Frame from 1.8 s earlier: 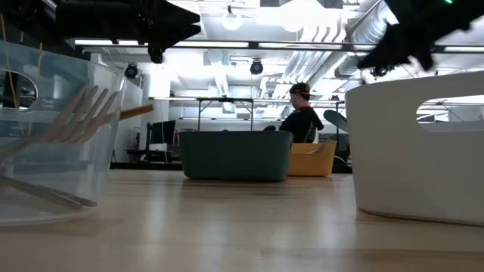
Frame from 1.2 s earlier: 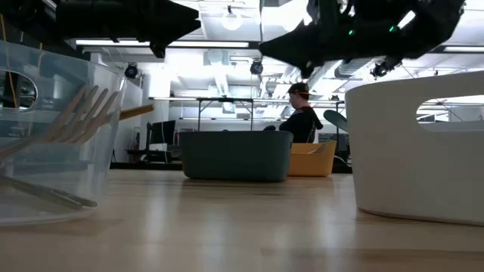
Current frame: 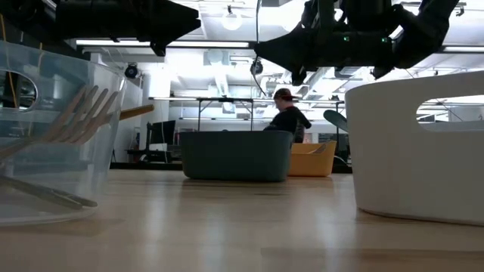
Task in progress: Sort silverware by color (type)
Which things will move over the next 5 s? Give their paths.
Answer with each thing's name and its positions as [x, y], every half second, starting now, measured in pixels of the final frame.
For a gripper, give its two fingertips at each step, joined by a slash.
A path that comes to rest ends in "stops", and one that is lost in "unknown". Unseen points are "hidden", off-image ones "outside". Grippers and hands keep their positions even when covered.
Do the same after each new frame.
teal fork: [257, 47] [269, 43] [329, 8] [395, 36] [408, 72] [408, 82] hidden hidden hidden hidden hidden
robot's left gripper: [201, 23]/[200, 16] [201, 23]/[200, 16] [201, 24]/[200, 17] [201, 25]/[200, 17] [201, 27]/[200, 20] [201, 28]/[200, 20] [201, 28]/[200, 21] [199, 23]/[198, 15] [184, 15]/[182, 7] outside [137, 33]/[137, 33]
robot's right gripper: [255, 50]/[255, 50] [253, 36]/[253, 36] [341, 27]/[341, 27] [445, 55]/[444, 56] [431, 99]/[429, 100] [422, 94]/[419, 95] [437, 118]/[416, 123] [407, 77]/[390, 84] [361, 46]/[356, 53] [321, 43]/[321, 43] [316, 50]/[316, 50]

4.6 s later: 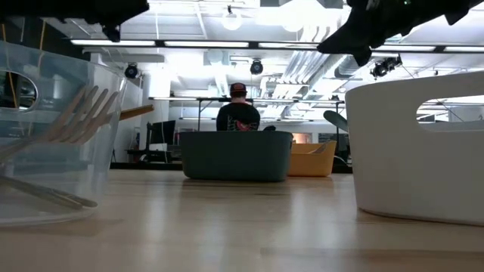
robot's left gripper: [150, 4]/outside [133, 40]/[133, 40] [130, 68]/[130, 68] [130, 69]/[130, 69] [130, 69]/[130, 69] [130, 69]/[130, 68] [128, 57]/[128, 57] [116, 18]/[116, 18] [119, 44]/[119, 44] [119, 51]/[119, 51] [119, 52]/[119, 52]
robot's right gripper: [319, 49]/[318, 49] [316, 49]/[316, 49] [329, 58]/[329, 58] [357, 53]/[357, 53] [375, 53]/[375, 53] [378, 51]/[378, 51] [389, 91]/[389, 91] [395, 58]/[395, 58] [395, 47]/[395, 47] [394, 60]/[394, 60] [394, 60]/[394, 60]

